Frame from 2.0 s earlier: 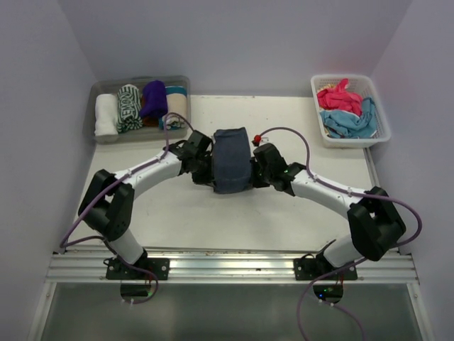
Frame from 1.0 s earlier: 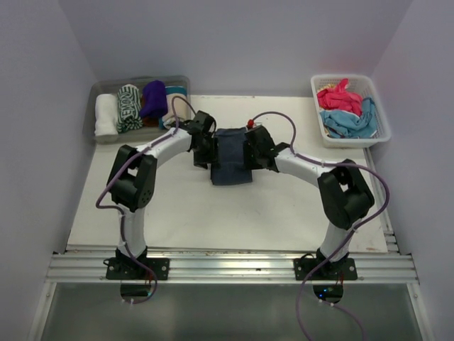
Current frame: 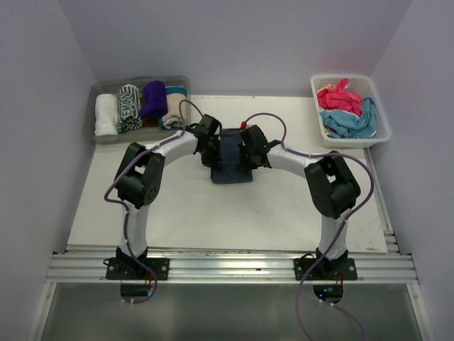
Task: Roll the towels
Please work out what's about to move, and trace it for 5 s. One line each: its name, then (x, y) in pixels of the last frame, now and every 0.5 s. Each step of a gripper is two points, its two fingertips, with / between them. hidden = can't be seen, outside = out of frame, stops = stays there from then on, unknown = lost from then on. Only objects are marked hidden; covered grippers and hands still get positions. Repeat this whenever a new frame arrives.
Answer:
dark blue towel: (232, 156) (233, 156) (232, 169) (235, 173) (235, 172) (235, 173) (234, 172) (234, 171) (236, 170) (240, 169) (240, 168)
robot's left gripper: (221, 169)/(221, 169) (219, 161)/(219, 161) (206, 163)/(207, 163) (168, 153)/(169, 153) (168, 162)/(169, 161) (170, 183)/(187, 176) (189, 184)/(205, 177) (199, 180)/(209, 176) (208, 172)/(213, 170) (214, 168)/(219, 166) (214, 168)/(219, 166)
robot's right gripper: (243, 167)/(243, 167) (248, 171)/(249, 171) (238, 192)/(238, 192) (215, 192)/(226, 183) (216, 200)/(221, 192) (215, 193)/(215, 193) (215, 184)/(215, 184) (215, 183)/(215, 183) (217, 178)/(217, 178) (224, 176)/(228, 178) (218, 187)/(228, 179)

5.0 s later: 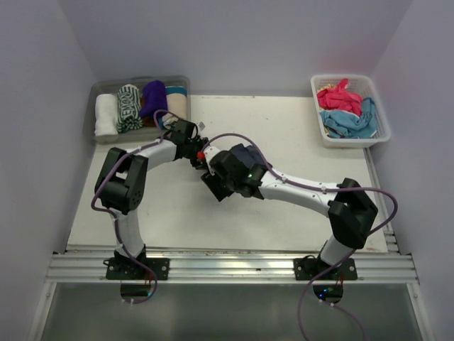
dark blue towel: (240, 168) (240, 168) (240, 168) (240, 168) (240, 167) (235, 172) (240, 177) stops
robot's left gripper: (214, 168)/(219, 166) (214, 168)/(219, 166) (214, 168)/(219, 166) (214, 168)/(219, 166) (207, 167)/(222, 161) (196, 161)/(212, 154) (204, 176)/(220, 170) (218, 177)/(223, 175) (216, 177)/(220, 176) (215, 177)/(219, 176) (210, 180)/(224, 174)
robot's right gripper: (215, 191)/(225, 182) (213, 191)/(221, 182) (216, 189)/(223, 179) (221, 183)/(229, 176) (225, 176)/(226, 176) (226, 184)/(226, 183) (225, 187)/(226, 187) (228, 187)/(231, 188) (229, 187)/(241, 181) (221, 194)/(229, 184) (229, 188)/(229, 188)

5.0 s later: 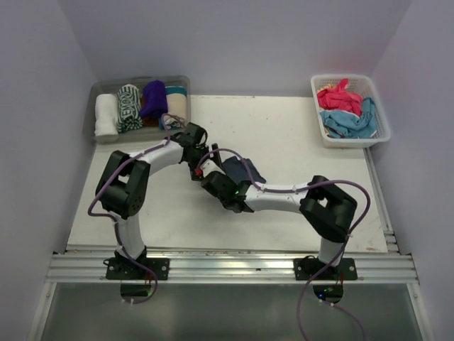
robot's left gripper: (209, 180)/(225, 174) (206, 173)/(224, 166) (214, 174)/(231, 168) (227, 176)/(233, 174) (226, 175)/(232, 173) (226, 176)/(232, 174) (220, 176)/(237, 170) (217, 167)/(235, 161) (228, 173)/(244, 168) (238, 174)/(242, 173) (236, 174)/(240, 172)
robot's right gripper: (229, 188)/(229, 188) (236, 183)/(236, 183) (238, 184)/(238, 184) (240, 184)/(245, 185) (226, 186)/(237, 179) (228, 194)/(236, 186) (237, 187)/(237, 187) (242, 184)/(242, 184) (245, 190)/(245, 190) (243, 183)/(254, 183) (232, 192)/(244, 184)

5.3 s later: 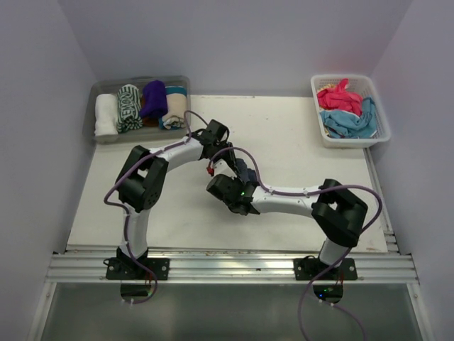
dark blue towel: (246, 180) (244, 180) (242, 180) (240, 182) (238, 183) (236, 178) (222, 174) (185, 140) (148, 108) (135, 104) (133, 106)
robot's left gripper: (235, 174)/(240, 172) (225, 171)/(242, 164) (216, 177)/(234, 169) (225, 186)/(243, 180) (233, 187)/(247, 183) (234, 180)/(240, 179) (221, 178)/(227, 178) (193, 148)/(200, 149) (144, 96)/(151, 95) (127, 105)/(134, 103) (128, 105)/(135, 103)
robot's right gripper: (237, 193)/(243, 189) (246, 185)/(246, 185) (235, 190)/(235, 190) (238, 192)/(238, 192) (239, 193)/(239, 193) (239, 192)/(245, 194) (255, 190)/(265, 191) (261, 193)/(273, 193) (259, 188)/(271, 189) (199, 131)/(211, 131) (181, 128)/(190, 130)

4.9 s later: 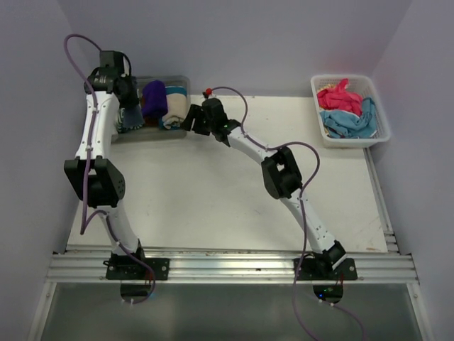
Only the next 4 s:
dark blue towel: (133, 107) (133, 105) (135, 108) (136, 120) (133, 124) stops
clear plastic bin: (138, 109) (139, 117) (141, 131) (139, 138) (138, 138) (136, 140) stops
white rolled towel: (106, 116) (107, 127) (110, 140) (107, 153) (107, 153) hidden (102, 153) stops
green patterned rolled towel: (129, 109) (129, 119) (130, 135) (128, 142) (127, 143) stops
purple rolled towel: (154, 99) (154, 106) (156, 119) (155, 126) (154, 126) (153, 128) stops
beige and teal rolled towel: (175, 108) (176, 113) (178, 125) (177, 130) (176, 131) (174, 132) stops
brown rolled towel: (150, 114) (151, 121) (153, 135) (151, 141) (150, 142) (149, 144) stops
robot's left gripper: (128, 105)/(135, 103) (129, 106)/(136, 104) (131, 108)/(138, 107) (133, 124)/(140, 122) (131, 128)/(136, 125) (130, 131)/(143, 125) (122, 128)/(141, 120) (108, 109)/(131, 100) (127, 127)/(151, 120)
robot's right gripper: (182, 126)/(193, 129) (189, 130)/(190, 130) (196, 143)/(197, 143) (195, 147)/(196, 147) (195, 147)/(196, 147) (192, 149)/(193, 150) (190, 151)/(191, 151) (183, 153)/(199, 153) (233, 126)/(257, 128)

